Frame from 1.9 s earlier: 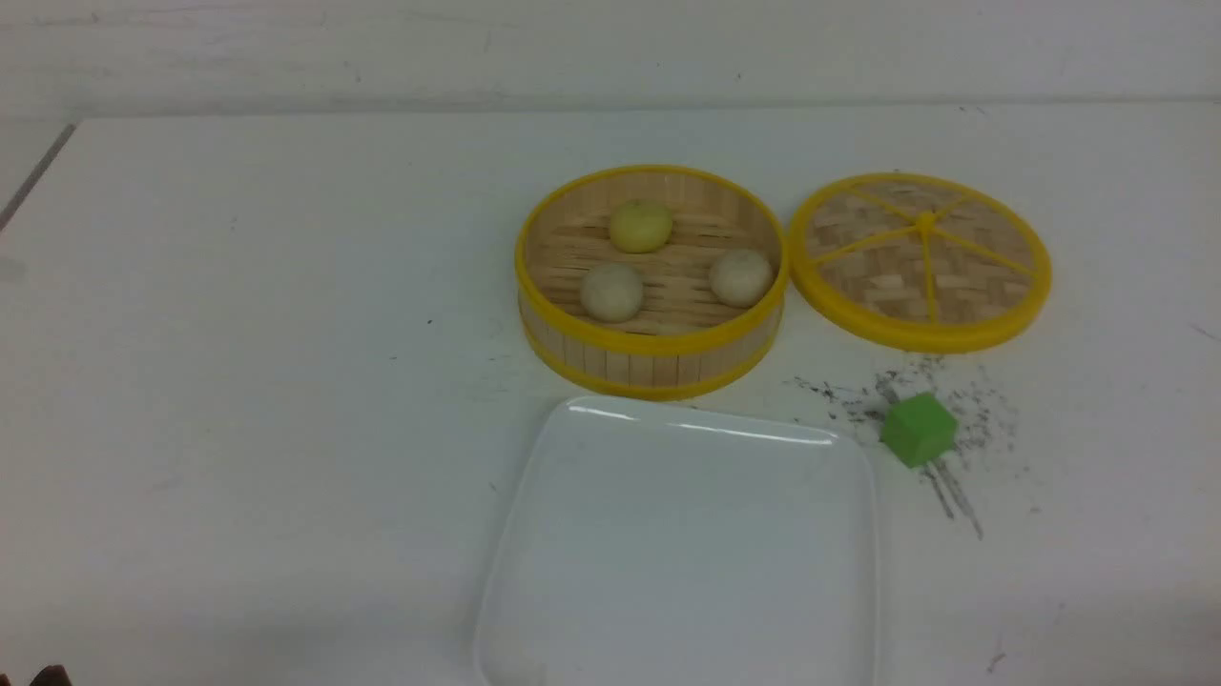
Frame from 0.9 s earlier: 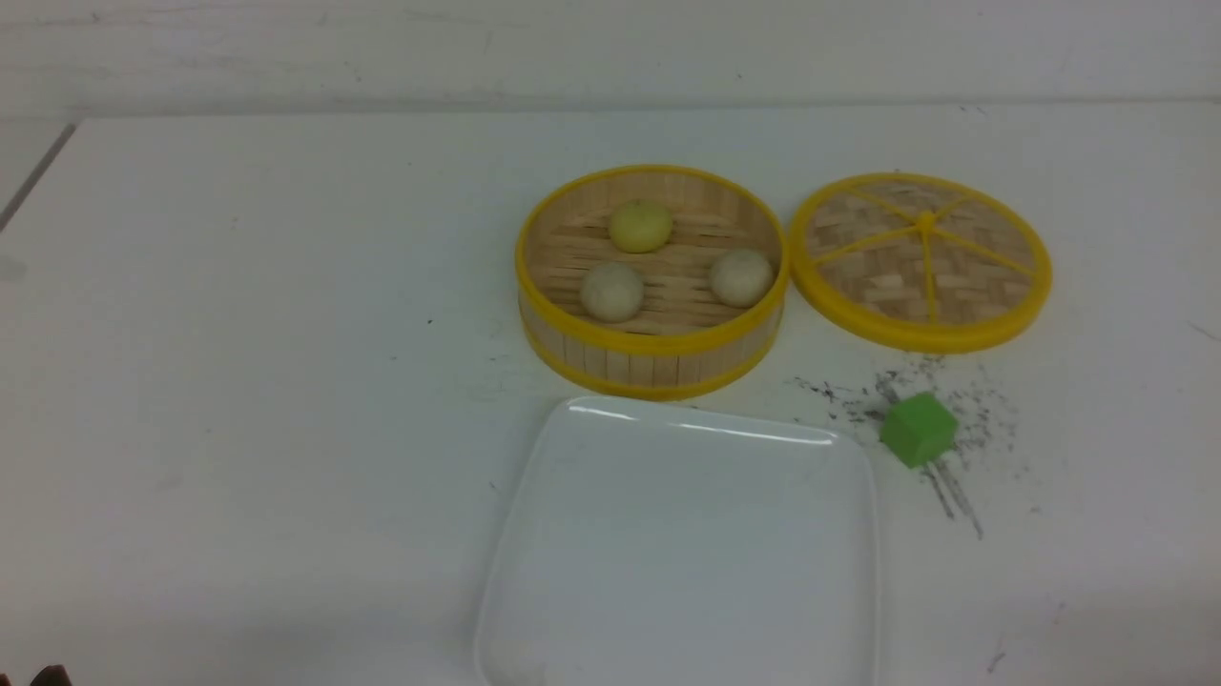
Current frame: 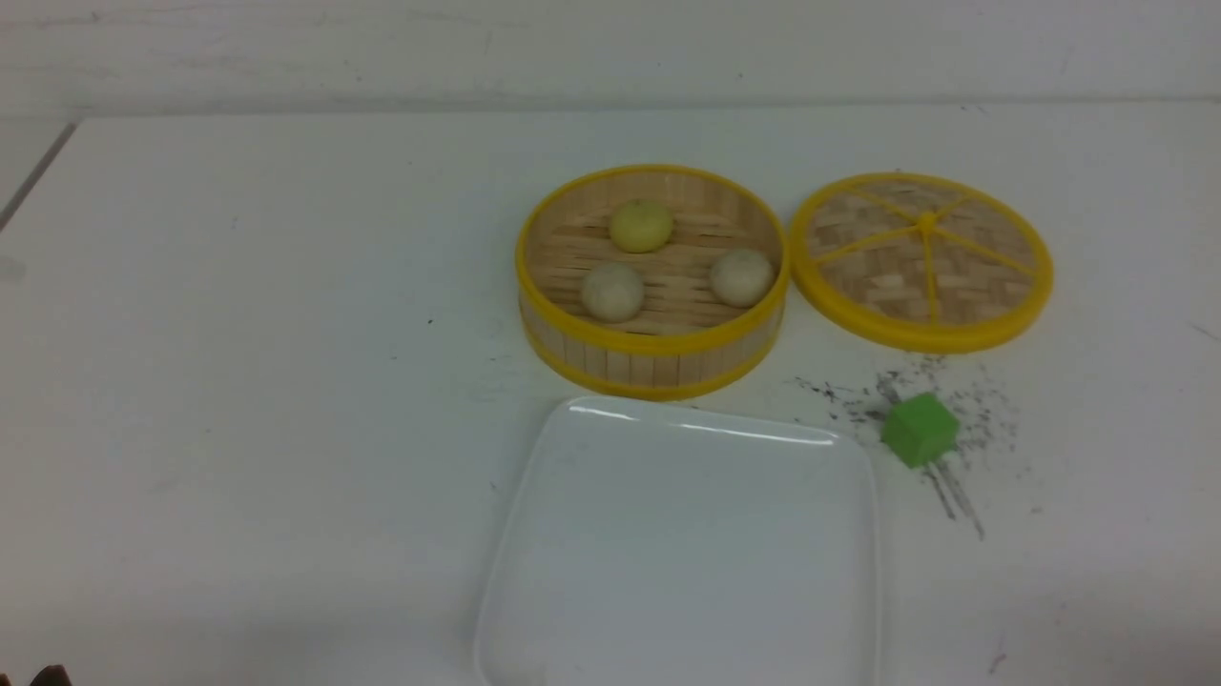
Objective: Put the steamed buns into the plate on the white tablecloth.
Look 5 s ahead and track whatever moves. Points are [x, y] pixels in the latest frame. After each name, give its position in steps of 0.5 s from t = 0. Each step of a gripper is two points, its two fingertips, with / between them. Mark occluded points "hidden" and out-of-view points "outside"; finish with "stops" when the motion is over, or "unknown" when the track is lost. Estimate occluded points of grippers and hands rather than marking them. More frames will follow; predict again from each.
white steamed bun: [740, 278] [740, 278] [740, 278] [740, 278] [740, 278] [813, 182] [821, 403] [757, 526] [740, 559] stops
robot's left gripper: outside outside outside outside outside outside outside outside outside [146, 673]/[139, 638] [41, 586]/[5, 556]
robot's right gripper: outside outside [914, 383]/[933, 378] [724, 274]/[770, 252] [709, 283]/[739, 264] [763, 165]/[767, 163] [813, 316]/[817, 313] [717, 523]/[749, 502] [792, 404]/[827, 376] [1158, 418]/[1158, 418] [1193, 527]/[1194, 526]

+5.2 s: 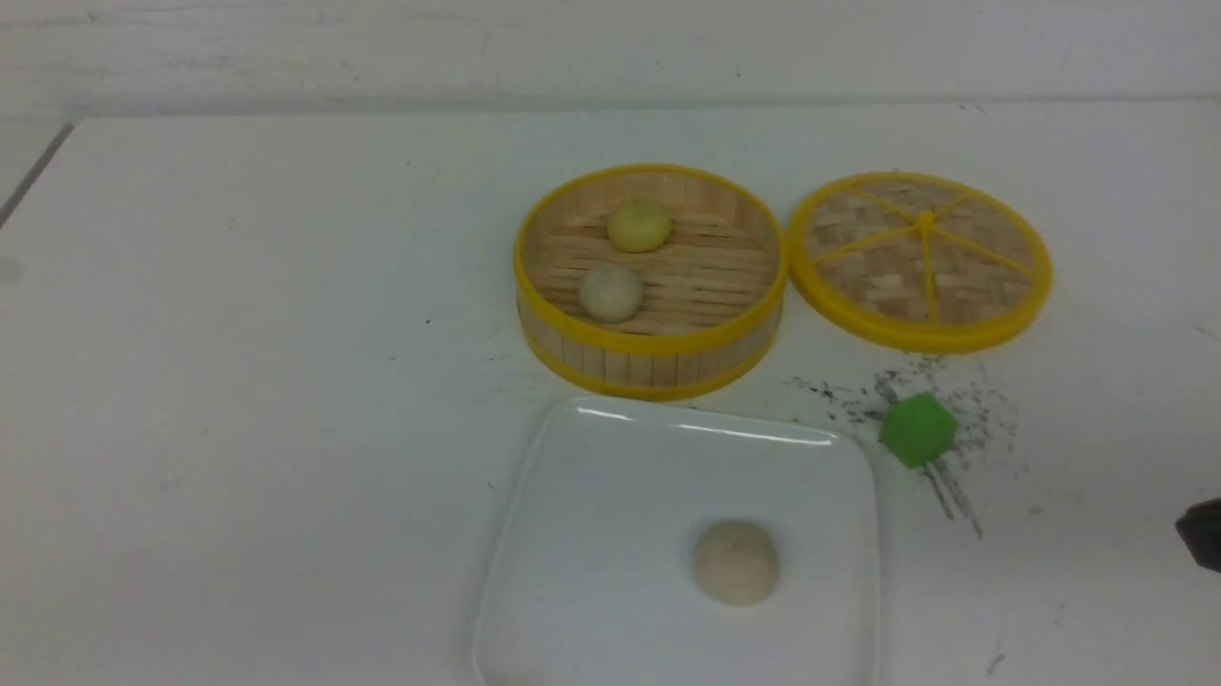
white steamed bun: [610, 292] [610, 292] [609, 292] [608, 292] [602, 292] [590, 293] [603, 501] [595, 564] stops
robot's left gripper: outside [177, 478]/[177, 478] [530, 229]/[551, 227] [598, 275]/[651, 276] [590, 289]/[605, 291] [607, 176]/[611, 176] [592, 553]/[623, 561] [568, 292]/[647, 306] [599, 191]/[653, 181] [607, 245]/[657, 238] [594, 245]/[645, 247]

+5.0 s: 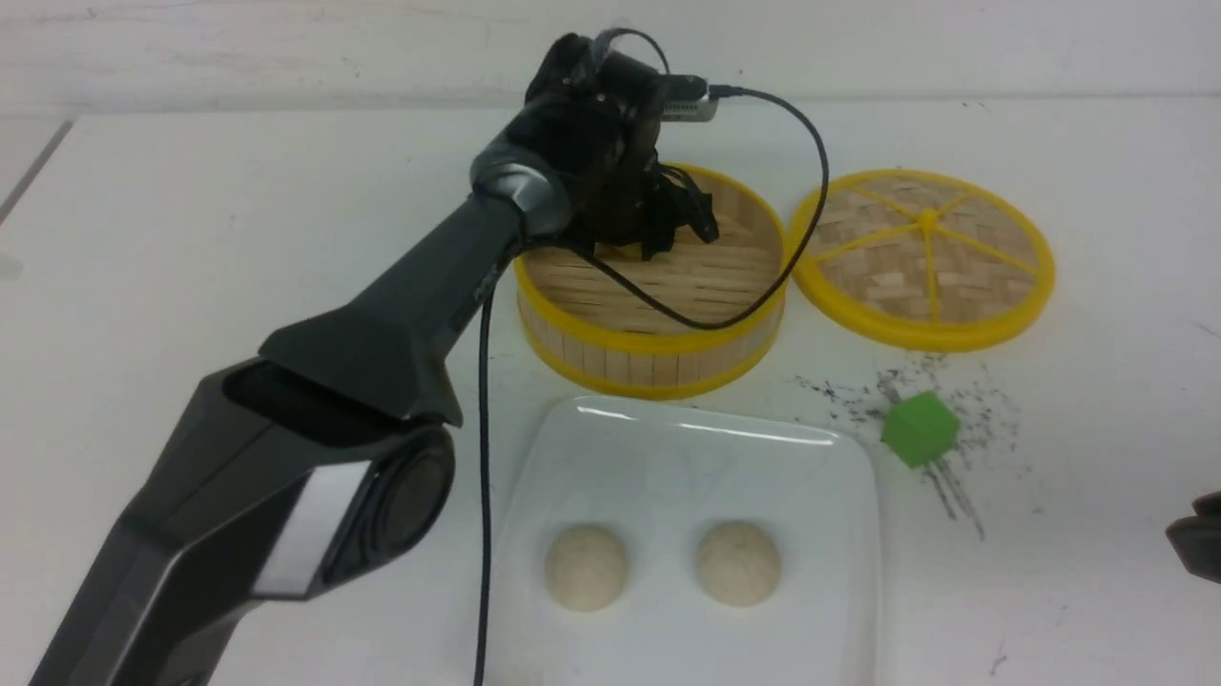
yellow steamed bun: [635, 229] [632, 231] [649, 217] [642, 225] [643, 230] hidden hidden [652, 118] [639, 206] [625, 425] [620, 495]
robot's left gripper: [594, 245]/[645, 247] [615, 252]/[629, 253] [610, 232]/[622, 234] [613, 199]/[627, 201] [615, 243]/[671, 240] [620, 247]/[671, 243] [640, 237]/[643, 237] [671, 71]/[675, 71] [625, 214]/[629, 215] [608, 464]/[614, 464] [591, 504]/[641, 509]
robot's right gripper: [1180, 541]/[1205, 518] [1179, 542]/[1205, 518] [1175, 546]/[1203, 520] [1171, 549]/[1202, 520] [1169, 551]/[1203, 519] [1168, 551]/[1204, 518] [1168, 552]/[1204, 519] [1168, 554]/[1205, 519] [1171, 560]/[1208, 524] [1172, 561]/[1209, 526] outside

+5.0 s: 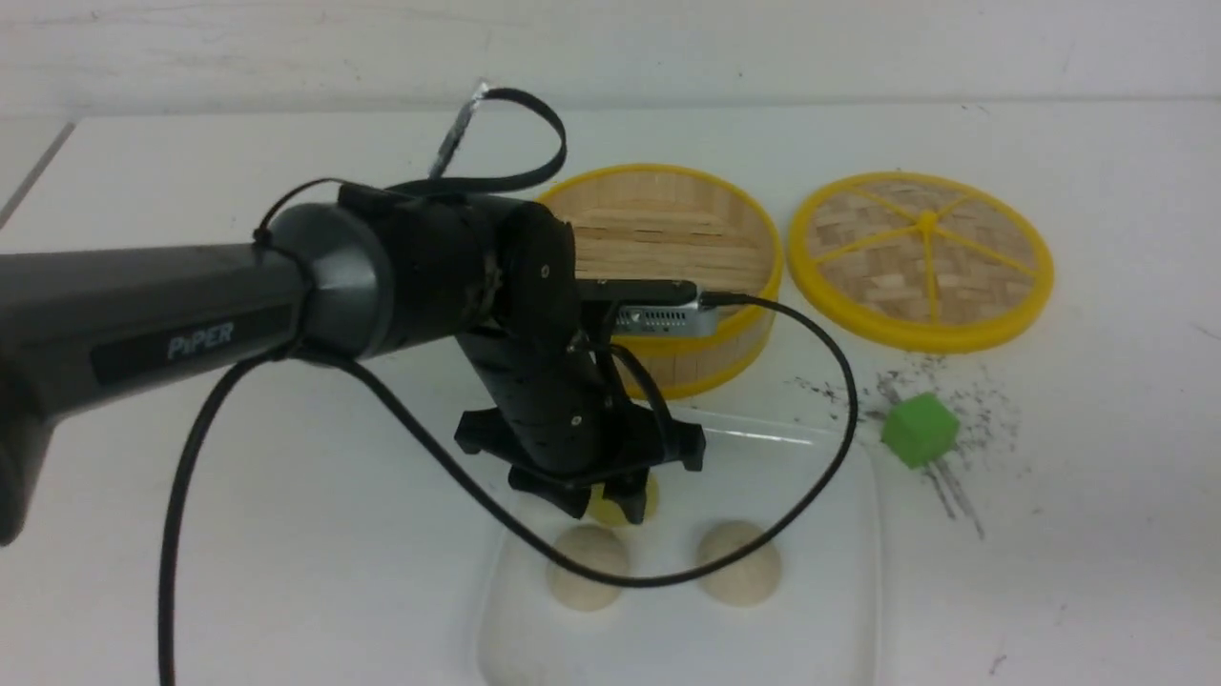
robot's left gripper: [591, 504]/[641, 509] [555, 348]/[635, 359] [553, 339]/[585, 344] [541, 337]/[541, 337] [502, 321]/[503, 322] [456, 340]/[459, 341] [442, 336]/[446, 337] [439, 321]/[443, 322] [317, 220]/[320, 221] [45, 418]/[48, 418] [230, 511]/[231, 511]

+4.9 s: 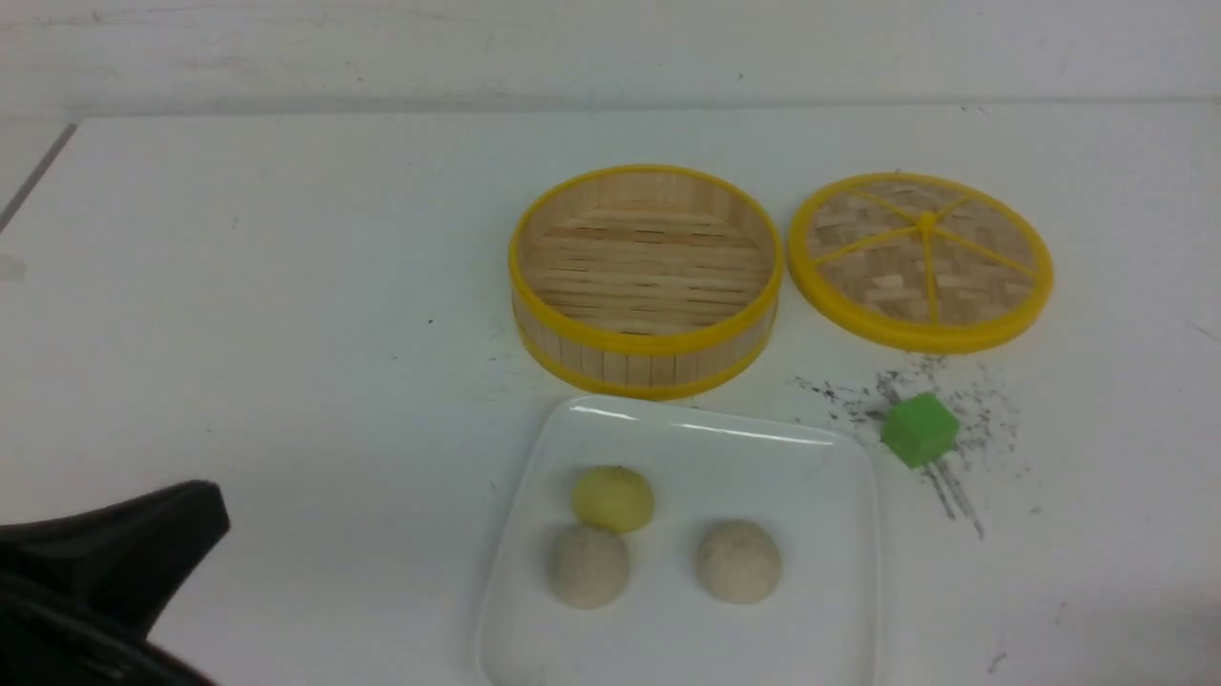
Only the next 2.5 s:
robot's left gripper: [202, 502]/[203, 502] [245, 575]/[247, 576] [162, 604]/[168, 605] outside outside outside

